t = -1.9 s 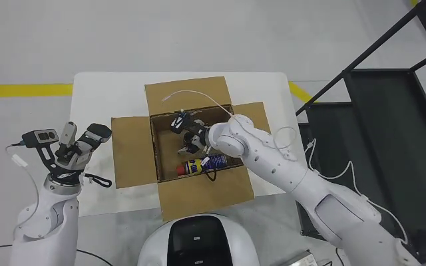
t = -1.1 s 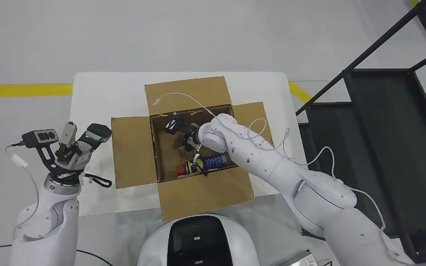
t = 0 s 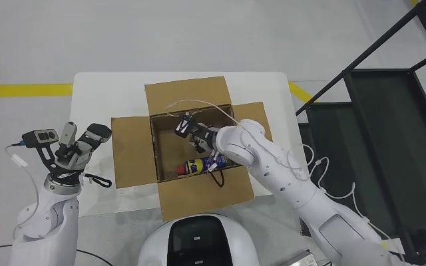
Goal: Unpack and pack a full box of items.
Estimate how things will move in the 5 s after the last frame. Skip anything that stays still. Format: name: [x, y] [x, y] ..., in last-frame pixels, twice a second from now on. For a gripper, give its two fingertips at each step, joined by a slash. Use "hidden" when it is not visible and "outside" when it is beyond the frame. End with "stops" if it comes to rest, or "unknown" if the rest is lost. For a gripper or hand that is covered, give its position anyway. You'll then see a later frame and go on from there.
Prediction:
metal cylindrical sleeve: [197, 139] [201, 139] [204, 138] [230, 133] [255, 128] [281, 122] [281, 122] [292, 127] [292, 130] [289, 132] [288, 133]
robot's right gripper: [190, 145]/[197, 133] [200, 141]/[208, 129] [200, 141]/[208, 129] [217, 136]/[226, 123] [263, 120]/[275, 111] [274, 122]/[286, 116] [274, 122]/[286, 116] [288, 124]/[300, 122] [286, 126]/[297, 126] [280, 127]/[294, 127] [279, 120]/[308, 120]

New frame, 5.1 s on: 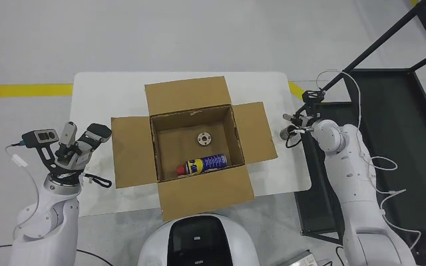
robot's right gripper: [281, 116]/[312, 116] [253, 124]/[281, 106] [241, 132]/[268, 109] [215, 141]/[237, 109] [193, 150]/[212, 118] [195, 147]/[215, 118] [188, 155]/[206, 128] [190, 154]/[208, 129] [190, 154]/[209, 130] [193, 152]/[208, 134] [193, 145]/[199, 136]

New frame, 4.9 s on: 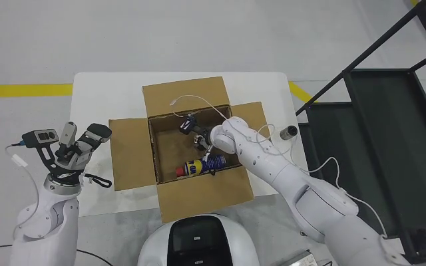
round metal flange: [200, 140] [194, 139] [207, 139] [214, 140] [224, 138] [261, 135] [288, 143] [290, 148] [287, 152] stops
robot's right gripper: [194, 146]/[201, 137] [189, 148]/[194, 137] [204, 147]/[211, 136] [209, 148]/[215, 136] [213, 146]/[220, 134] [261, 136]/[271, 129] [283, 147]/[293, 143] [283, 153]/[293, 151] [279, 152]/[289, 151] [278, 149]/[305, 146] [286, 139]/[314, 133]

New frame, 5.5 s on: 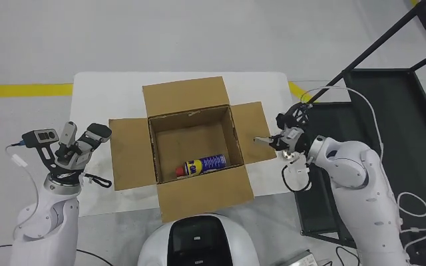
blue spray can with red cap: [201, 166] [201, 166] [201, 166] [201, 166] [201, 166] [201, 166] [201, 166] [202, 166] [201, 164] [200, 158] [198, 153]
robot's right gripper: [253, 142]/[276, 118] [236, 147]/[257, 116] [218, 165]/[228, 125] [202, 172]/[206, 133] [201, 172]/[205, 133] [197, 173]/[201, 136] [202, 177]/[202, 142] [202, 177]/[202, 144] [200, 176]/[200, 144] [194, 167]/[194, 153] [190, 162]/[191, 147]

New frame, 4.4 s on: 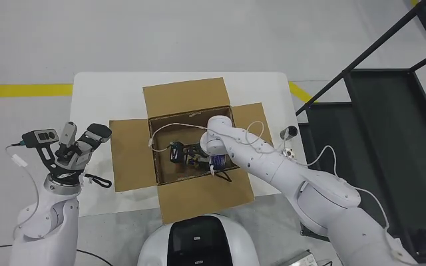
blue spray can with red cap: [200, 159] [196, 154] [203, 146] [212, 142] [222, 138] [231, 131] [254, 133] [282, 138] [301, 140] [310, 144] [310, 155]
robot's left gripper: [105, 123]/[69, 126] [105, 123]/[69, 126] [105, 123]/[69, 126] [100, 122]/[64, 123] [97, 122]/[60, 124] stops
robot's right gripper: [196, 167]/[197, 153] [190, 163]/[191, 149] [194, 160]/[196, 142] [213, 157]/[216, 137] [213, 158]/[216, 137] [216, 149]/[220, 128] [281, 135]/[289, 117] [291, 148]/[300, 132] [291, 148]/[300, 132] [305, 149]/[315, 136] [302, 159]/[312, 148]

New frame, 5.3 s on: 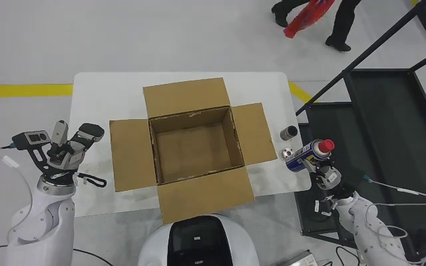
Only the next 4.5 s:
blue spray can with red cap: [309, 156] [310, 156] [302, 166] [300, 167] [298, 167] [298, 164] [296, 165] [299, 171] stops
robot's right gripper: [302, 159]/[312, 148] [302, 160]/[313, 149] [295, 168]/[306, 159] [291, 171]/[302, 162] [291, 167]/[303, 158] [290, 166]/[301, 158] [288, 166]/[300, 159] [285, 174]/[308, 159] [297, 181]/[327, 165] [301, 184]/[330, 168]

